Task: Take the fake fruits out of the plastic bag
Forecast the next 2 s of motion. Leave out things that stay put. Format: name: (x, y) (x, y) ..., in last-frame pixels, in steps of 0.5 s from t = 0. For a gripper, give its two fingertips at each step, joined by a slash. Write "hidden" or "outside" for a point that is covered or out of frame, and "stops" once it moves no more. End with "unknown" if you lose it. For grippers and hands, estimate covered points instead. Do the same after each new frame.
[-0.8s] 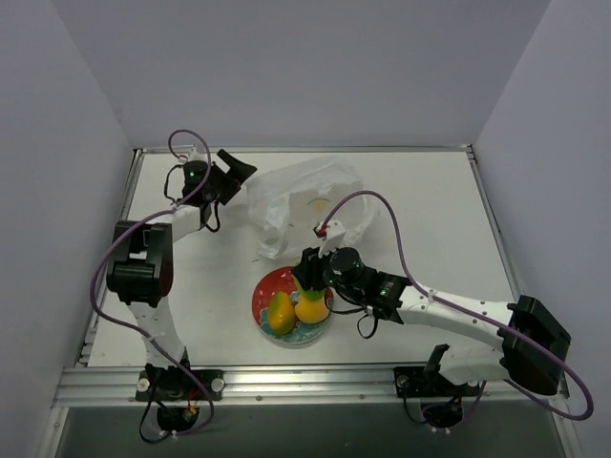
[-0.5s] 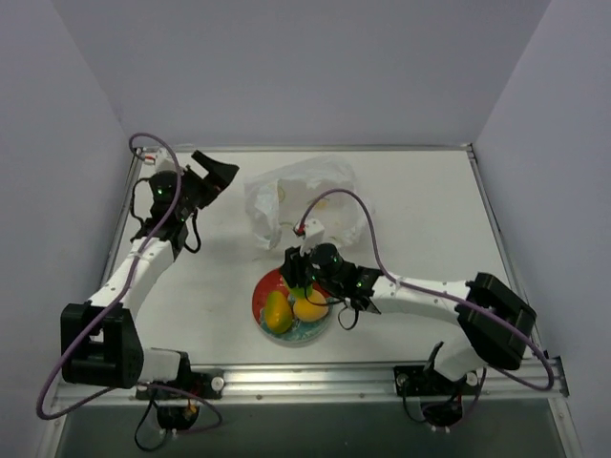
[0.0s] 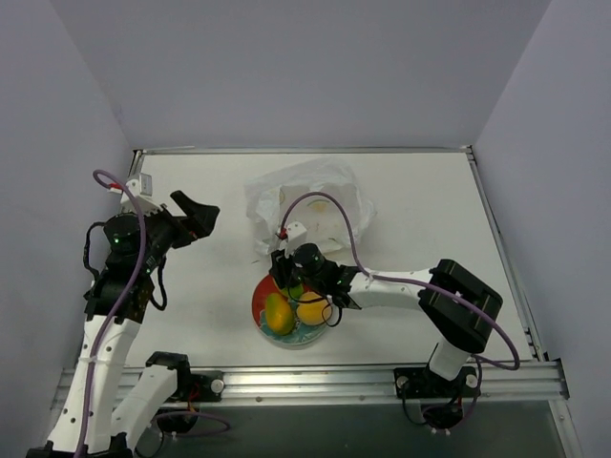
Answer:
robot's left gripper: (190, 217)/(215, 209) (189, 250)/(218, 251) (195, 239)/(223, 249) (184, 234)/(214, 248) (186, 242)/(216, 254)
robot's right gripper: (270, 271)/(278, 266) (264, 276)/(287, 262) (289, 258)/(319, 240) (383, 233)/(413, 229) (393, 235)/(424, 235)

